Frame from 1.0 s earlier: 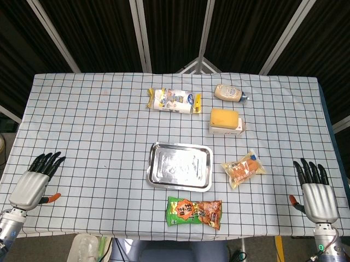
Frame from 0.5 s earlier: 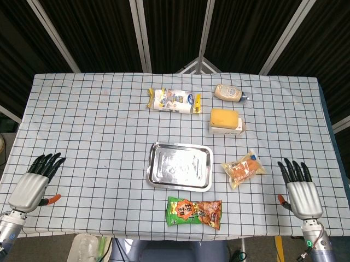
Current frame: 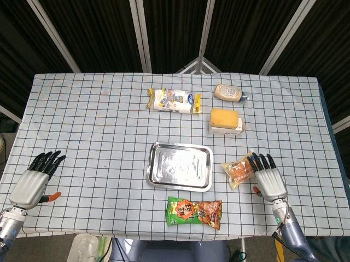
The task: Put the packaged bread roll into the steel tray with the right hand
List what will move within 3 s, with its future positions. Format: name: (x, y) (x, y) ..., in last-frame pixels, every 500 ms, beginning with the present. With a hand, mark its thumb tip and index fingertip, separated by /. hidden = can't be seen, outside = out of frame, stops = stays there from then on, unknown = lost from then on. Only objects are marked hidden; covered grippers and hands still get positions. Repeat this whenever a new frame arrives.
packaged bread roll: (243, 169) (243, 169) (243, 171) (221, 170) (189, 167) (186, 163) (186, 163)
right hand: (254, 187)/(248, 157) (244, 182)/(237, 153) (241, 180)/(236, 161) (220, 179)/(215, 159) (186, 176)/(179, 155) (188, 174)/(178, 145) (220, 174)/(211, 142)

